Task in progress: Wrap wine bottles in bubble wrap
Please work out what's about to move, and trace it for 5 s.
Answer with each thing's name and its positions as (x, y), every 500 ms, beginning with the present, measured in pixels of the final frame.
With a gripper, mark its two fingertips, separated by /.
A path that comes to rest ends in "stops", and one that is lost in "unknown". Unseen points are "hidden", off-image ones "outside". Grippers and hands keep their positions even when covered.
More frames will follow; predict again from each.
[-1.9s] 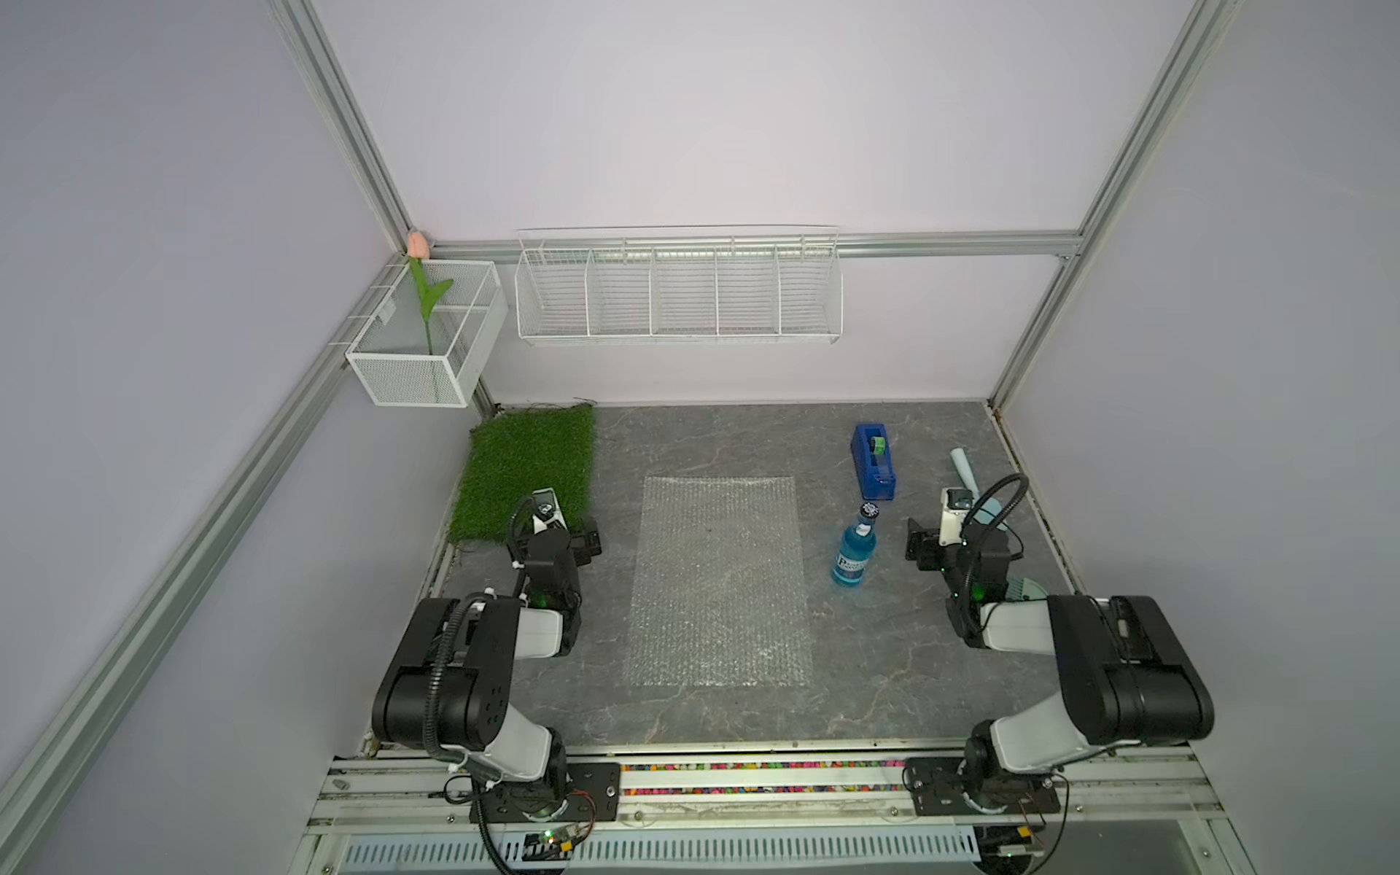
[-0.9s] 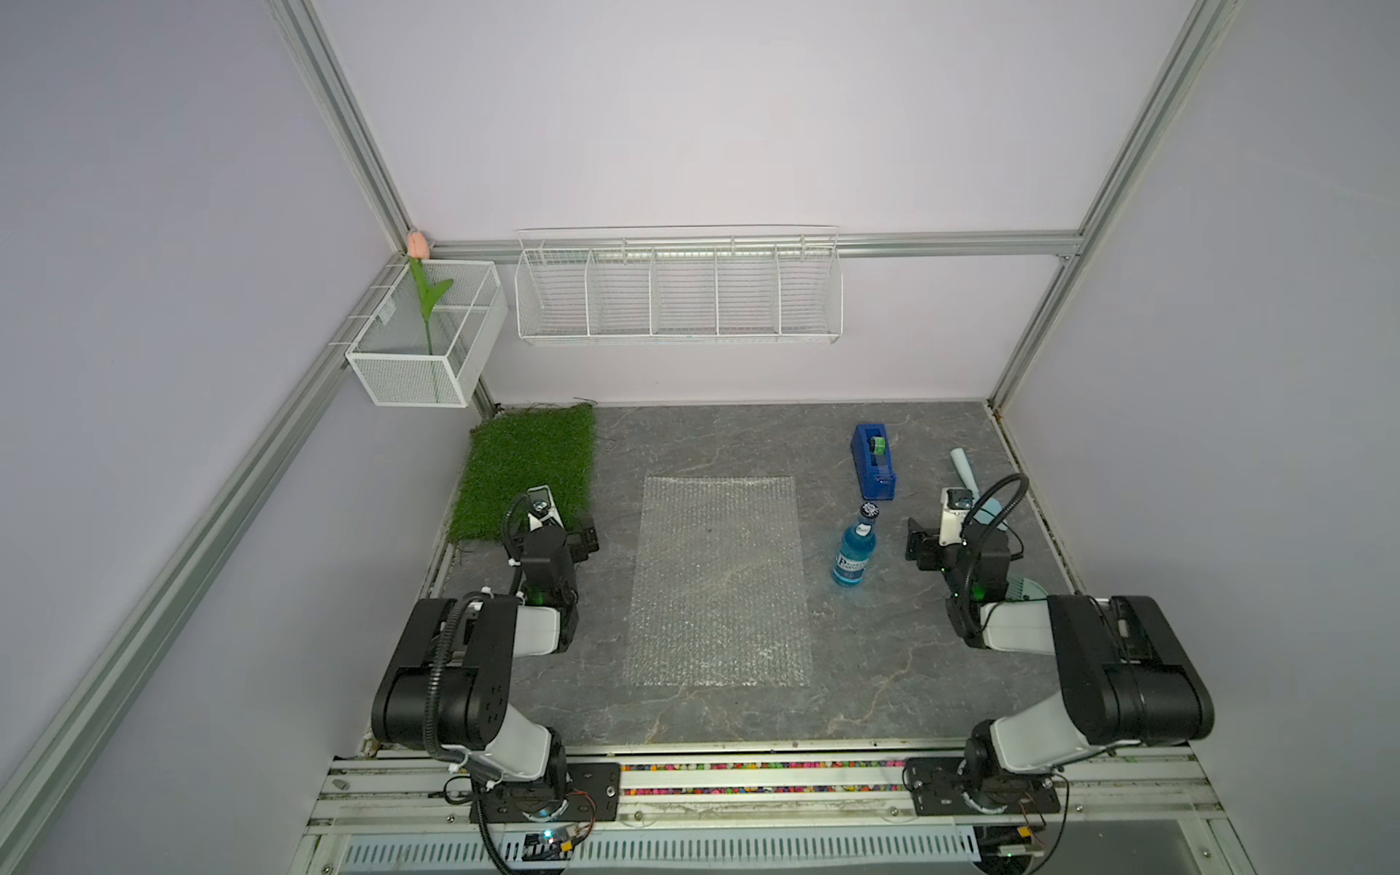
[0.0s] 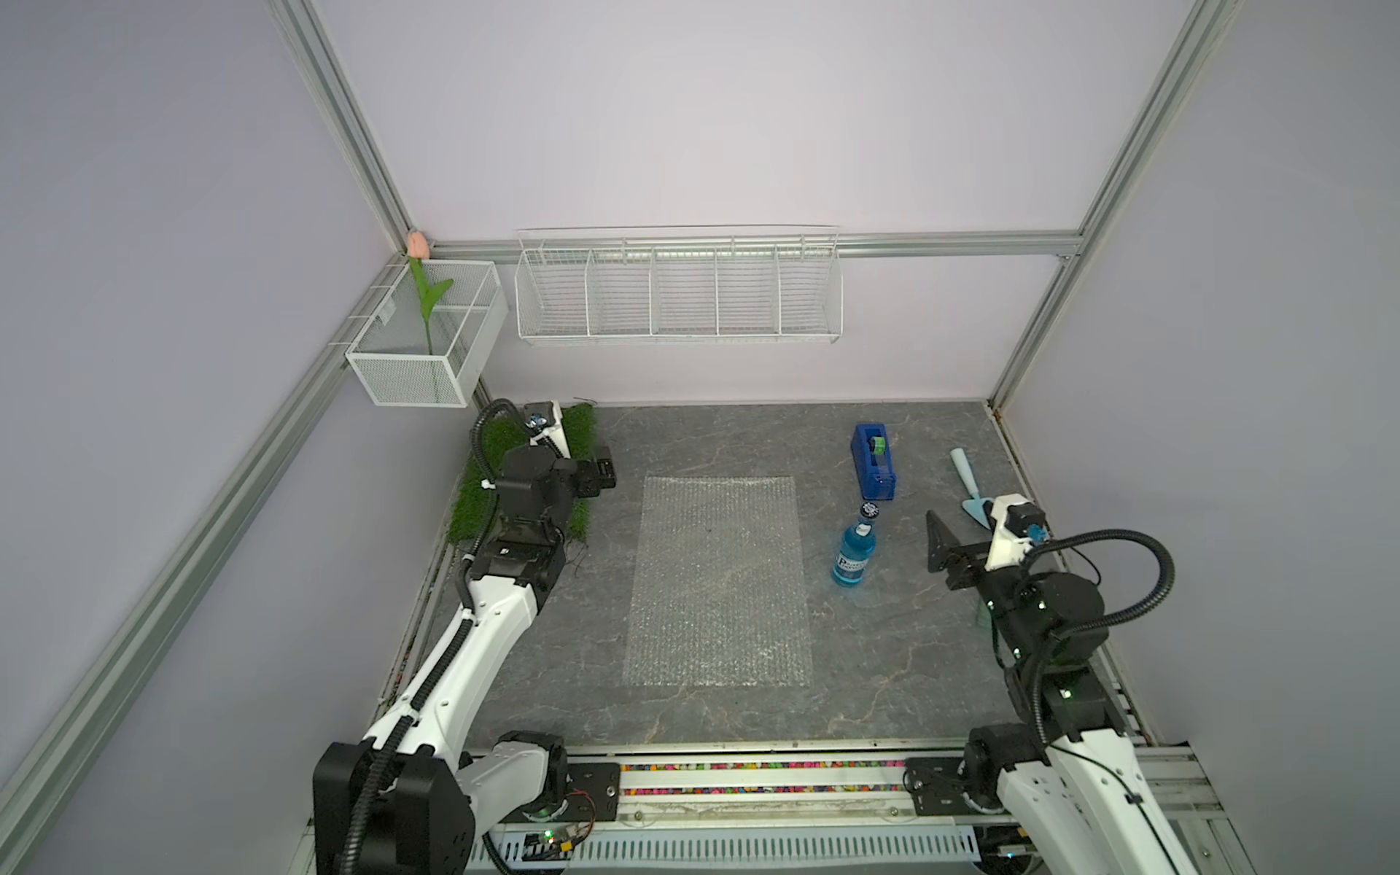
blue glass bottle: (855, 549) (855, 549) (854, 546) (853, 542) (853, 544) (853, 545) (869, 583) (819, 623) (766, 632) (750, 631) (742, 630)
robot's left gripper: (539, 442)/(601, 437) (554, 467)/(612, 459) (556, 478)/(614, 468) (555, 483)/(612, 473) (556, 494)/(612, 483) (616, 568)/(619, 566) (660, 596)/(661, 595) (663, 577)/(676, 569) (577, 546)/(615, 521) (566, 548)/(607, 525) (560, 524)/(610, 502)
robot's right gripper: (930, 511)/(985, 504) (860, 569)/(905, 550) (831, 549)/(875, 533) (824, 531)/(866, 520) (831, 526)/(858, 519) (824, 523)/(850, 506) (834, 576)/(853, 551) (788, 628)/(789, 594) (749, 655)/(743, 622) (736, 656)/(729, 625) (729, 647)/(725, 599)

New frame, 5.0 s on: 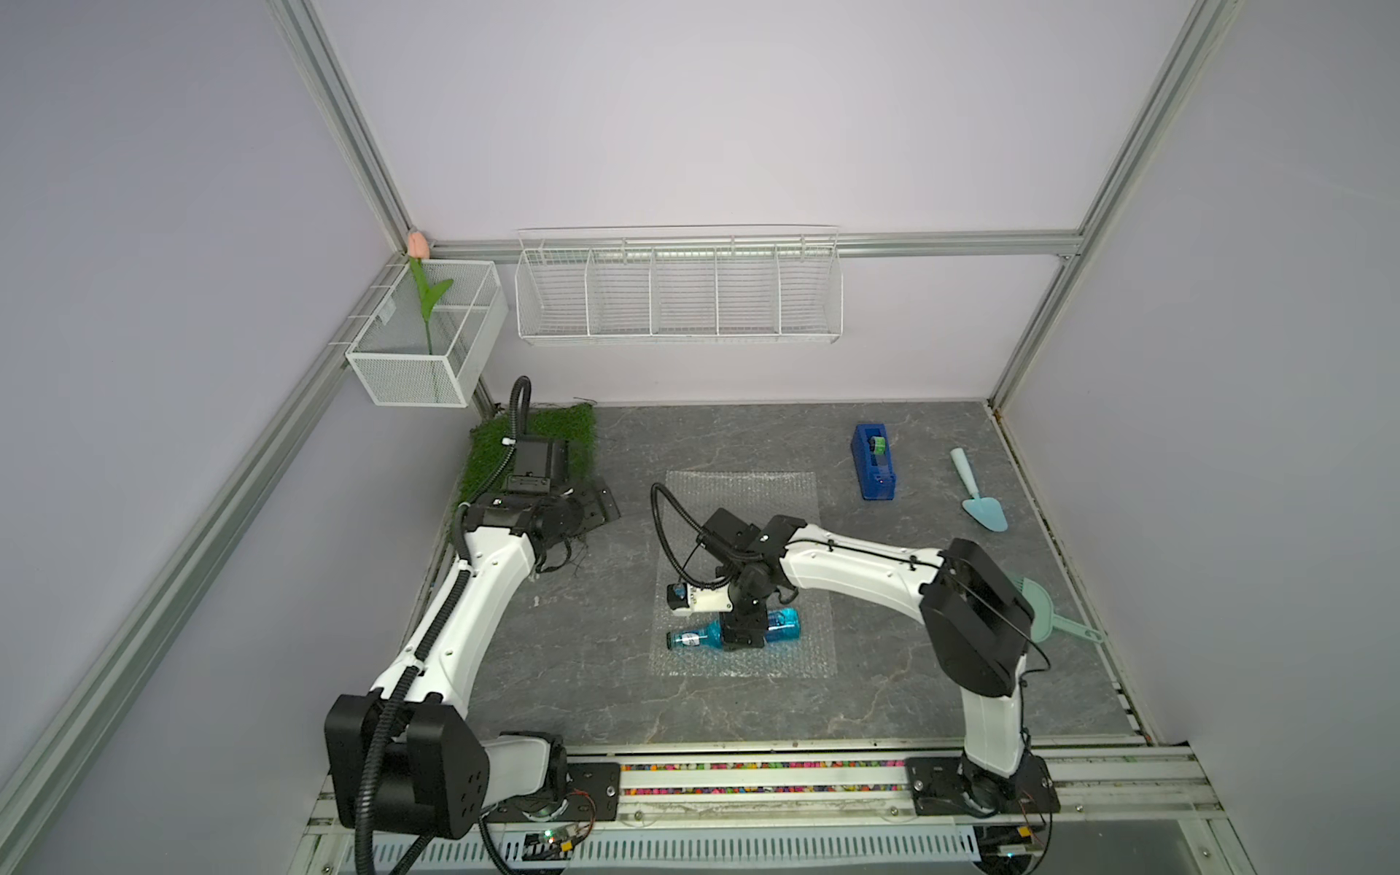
robot's left gripper: (560, 524)/(610, 502) (648, 502)/(701, 533) (725, 602)/(744, 664) (737, 612)/(747, 675) (740, 608)/(747, 667) (738, 615)/(742, 645) (737, 611)/(743, 641) (739, 608)/(745, 633) (742, 610)/(748, 632) stops
robot's right gripper: (729, 647)/(725, 599) (822, 548)/(854, 514) (883, 529)/(926, 519) (878, 525)/(918, 515) (874, 521)/(913, 510) (873, 522)/(912, 509) (859, 559)/(895, 525) (839, 665)/(841, 604) (786, 651)/(782, 596) (775, 644)/(768, 587) (771, 631)/(766, 578)

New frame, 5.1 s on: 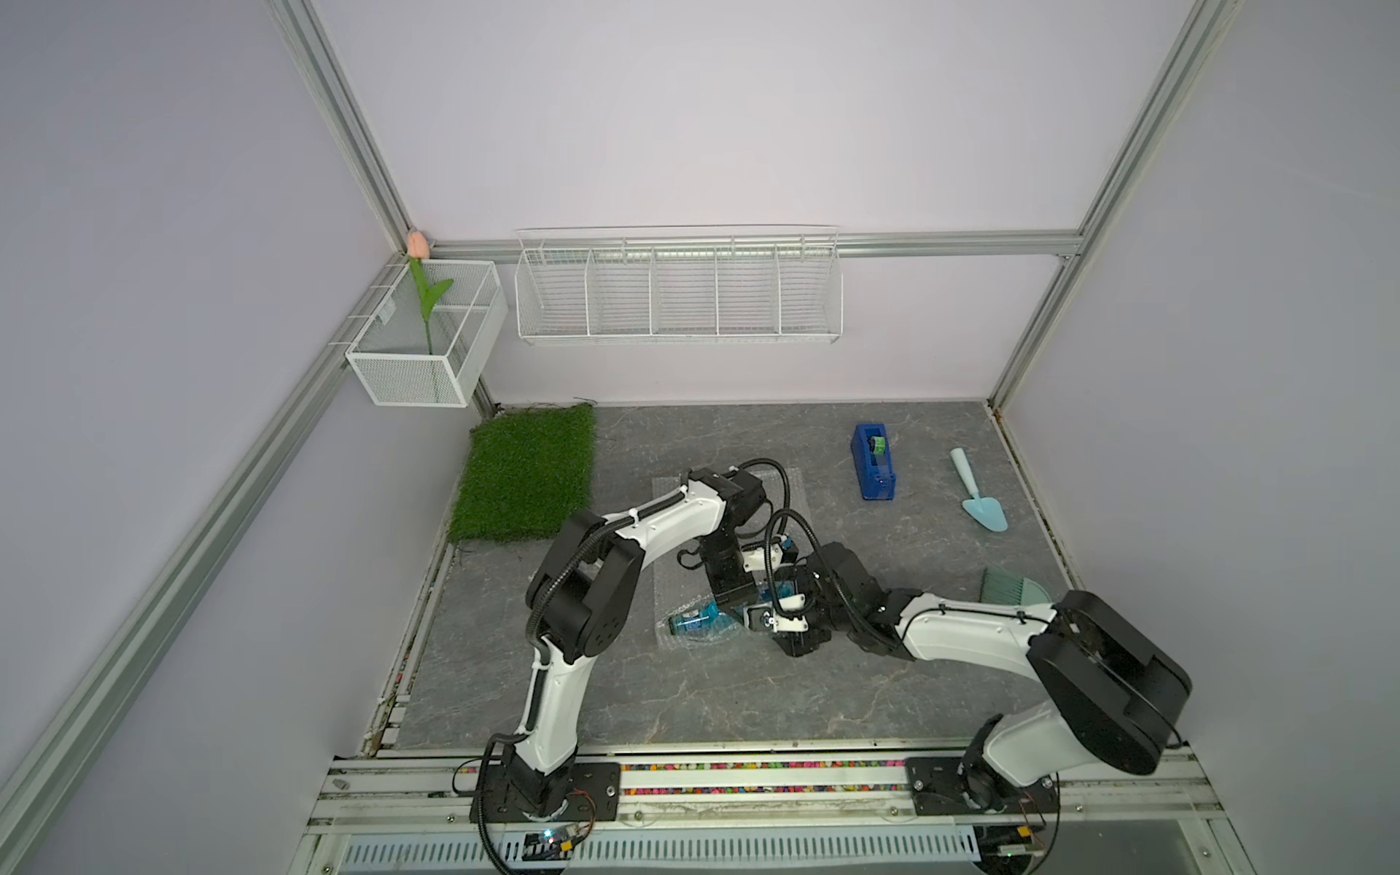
blue glass bottle: (735, 610) (733, 607) (728, 601) (726, 595) (724, 587) stops
robot's left gripper: (738, 602)/(746, 622) (733, 597)/(743, 617) (730, 584)/(741, 615) (685, 546)/(709, 593) (641, 515)/(677, 566) (677, 555)/(694, 612) (729, 562)/(733, 612) (721, 540)/(734, 583) (708, 542)/(721, 575) (715, 513)/(728, 543) (717, 516)/(730, 544)
robot's right gripper: (772, 631)/(767, 579) (768, 626)/(762, 577) (764, 608)/(761, 580) (749, 594)/(746, 571) (753, 588)/(751, 571) (754, 590)/(753, 577) (777, 620)/(777, 607) (784, 634)/(784, 594) (792, 591)/(803, 543) (792, 614)/(795, 560) (774, 624)/(770, 570)

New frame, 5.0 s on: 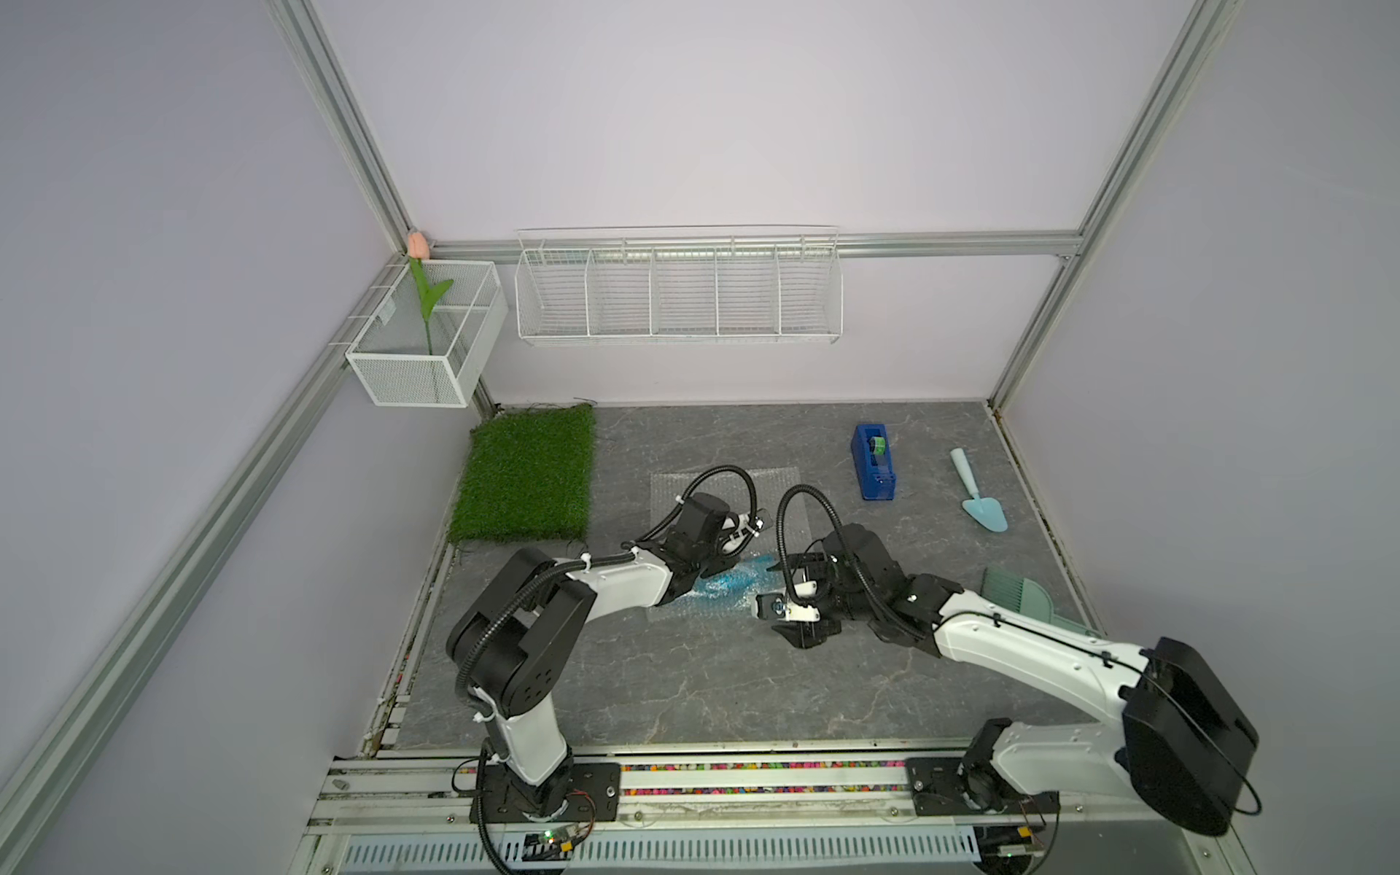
blue glass bottle: (722, 584) (722, 588) (720, 586) (722, 588) (722, 593) (725, 593) (728, 595) (730, 597) stops
robot's left gripper: (717, 516)/(730, 544) (717, 520)/(728, 548) (709, 513)/(722, 541) (655, 458)/(677, 482) (629, 480)/(656, 508) (706, 590)/(710, 632) (733, 578)/(732, 620) (734, 581)/(734, 614) (737, 586)/(741, 616) stops
robot's right gripper: (774, 624)/(770, 570) (758, 619)/(751, 570) (755, 598)/(749, 549) (760, 611)/(750, 561) (760, 604)/(755, 578) (761, 608)/(758, 585) (764, 612)/(762, 591) (770, 600)/(774, 567) (823, 562)/(845, 515) (796, 641)/(790, 589) (776, 626)/(767, 573)

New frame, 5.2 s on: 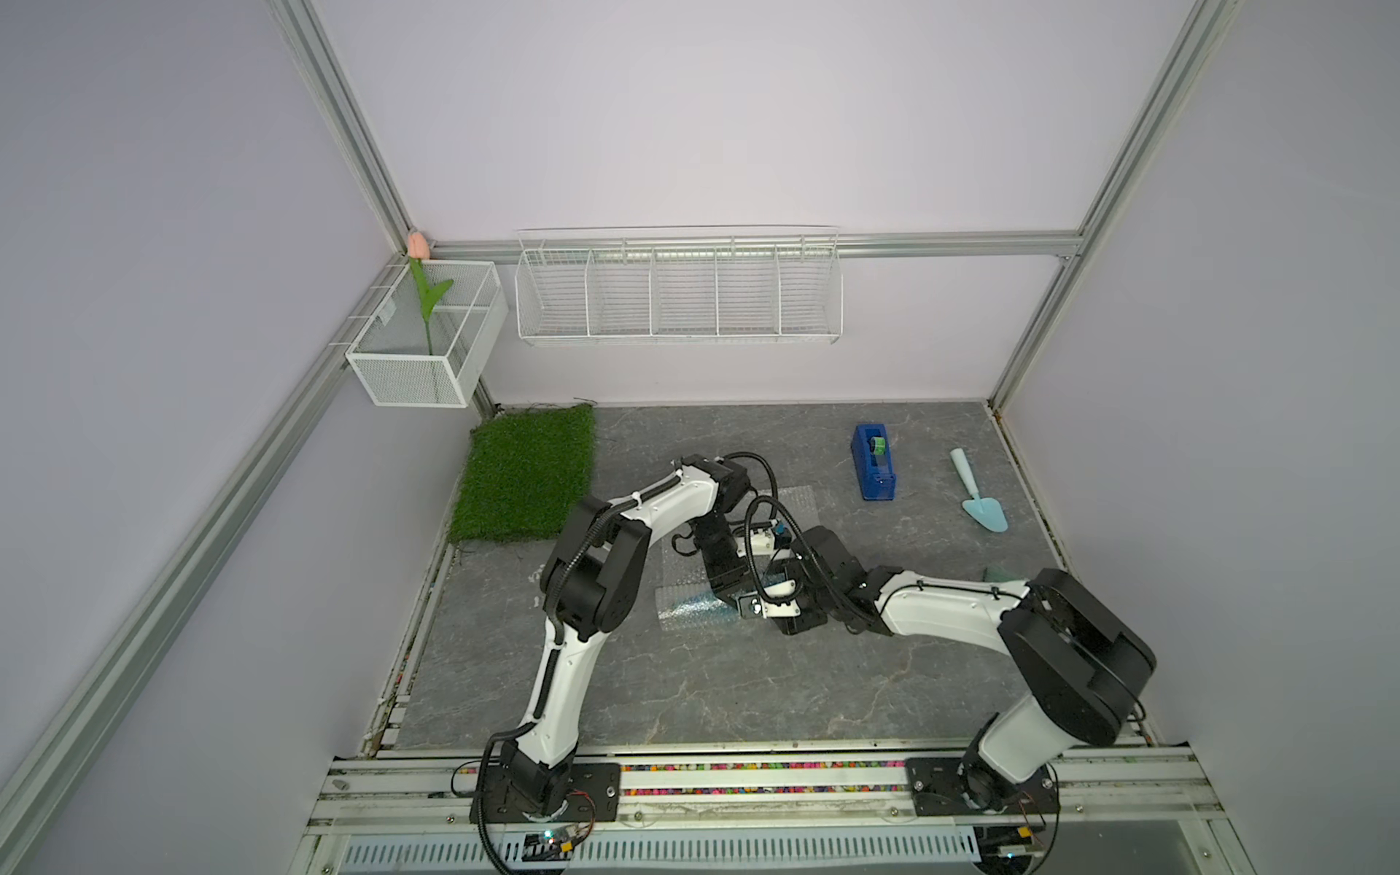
clear bubble wrap sheet: (742, 562) (745, 567) (758, 573) (773, 570) (775, 564) (763, 567) (754, 574) (751, 580) (750, 581) (759, 578) (771, 575)
robot's left gripper: (741, 592)/(748, 613) (721, 564)/(737, 601) (636, 514)/(670, 568) (737, 572)/(736, 626) (762, 579)/(762, 608) (736, 559)/(743, 585) (750, 584)/(754, 601) (744, 585)/(754, 611) (721, 561)/(738, 598) (646, 510)/(678, 559) (718, 553)/(724, 614)
robot's right gripper: (774, 613)/(767, 574) (773, 615)/(766, 585) (781, 625)/(778, 599) (786, 625)/(785, 604) (790, 602)/(795, 567) (820, 609)/(828, 555) (779, 614)/(775, 565) (781, 624)/(772, 570) (771, 609)/(765, 578) (775, 610)/(771, 583) (781, 614)/(779, 594)

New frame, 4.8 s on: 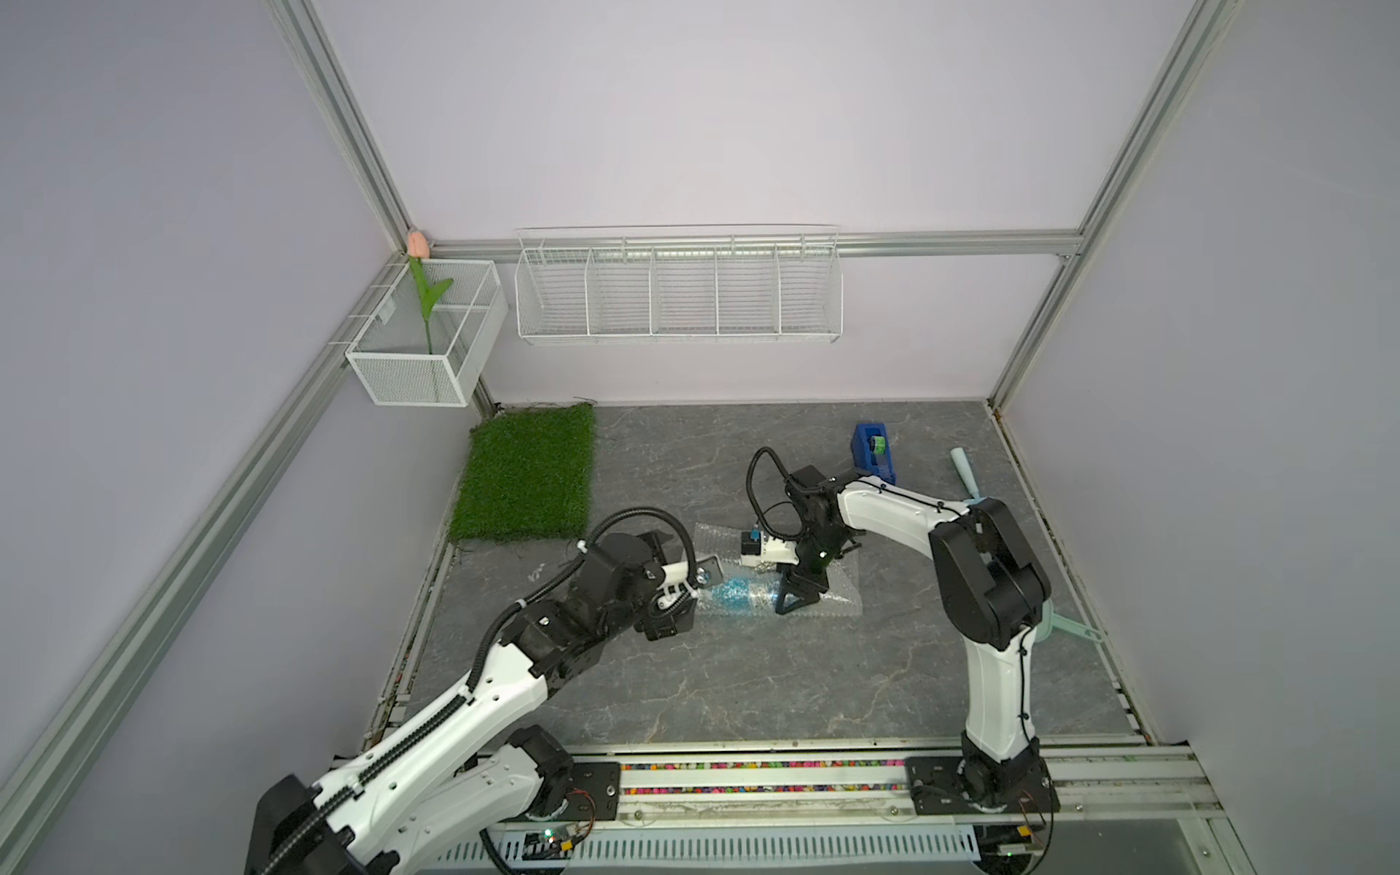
robot's left gripper: (669, 538)/(691, 598) (758, 568)/(752, 619) (770, 577)/(766, 607) (753, 579)/(755, 609) (755, 589)/(759, 609) (753, 590)/(758, 611) (740, 573)/(751, 610) (684, 517)/(707, 561) (606, 501)/(646, 546) (729, 559)/(727, 614) (755, 563)/(750, 597)
robot's right gripper: (781, 614)/(779, 593) (782, 614)/(783, 596) (789, 595)/(796, 564) (841, 548)/(869, 505) (801, 634)/(801, 582) (778, 620)/(773, 571) (771, 608)/(764, 578) (769, 605)/(763, 576) (776, 607)/(772, 583) stops

